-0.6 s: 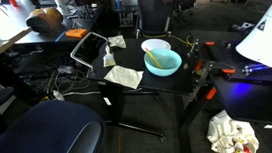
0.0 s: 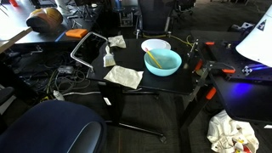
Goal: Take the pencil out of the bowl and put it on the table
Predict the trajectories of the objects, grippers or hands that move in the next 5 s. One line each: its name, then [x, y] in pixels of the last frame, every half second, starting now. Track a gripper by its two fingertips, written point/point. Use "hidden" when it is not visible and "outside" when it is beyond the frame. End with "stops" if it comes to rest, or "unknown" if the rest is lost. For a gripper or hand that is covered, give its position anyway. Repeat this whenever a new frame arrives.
yellow pencil: [153, 58] [153, 58] [153, 58] [153, 58] [153, 58] [153, 58] [153, 58] [153, 58] [153, 53] [152, 47] [151, 42]
gripper: outside outside outside/[154, 5] [164, 25]/[155, 33] [169, 41]/[159, 49] [166, 48]/[156, 56] [166, 53]/[156, 62] [161, 56]/[152, 64] [156, 60]/[153, 63] [153, 57]/[152, 58] [148, 39]/[147, 39]

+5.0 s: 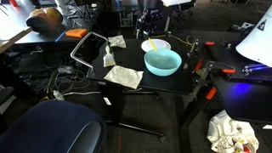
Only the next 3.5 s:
yellow pencil: [151, 42] [143, 32] [136, 23] [131, 32] [131, 41] [131, 47] [134, 47] [139, 48]
gripper: [148, 39]/[147, 39] [140, 18]/[139, 18] [135, 16]/[133, 16] [131, 29]/[129, 29] [130, 38]/[129, 38] [130, 43]/[129, 43] [134, 43]/[125, 44] [135, 40]/[121, 41]

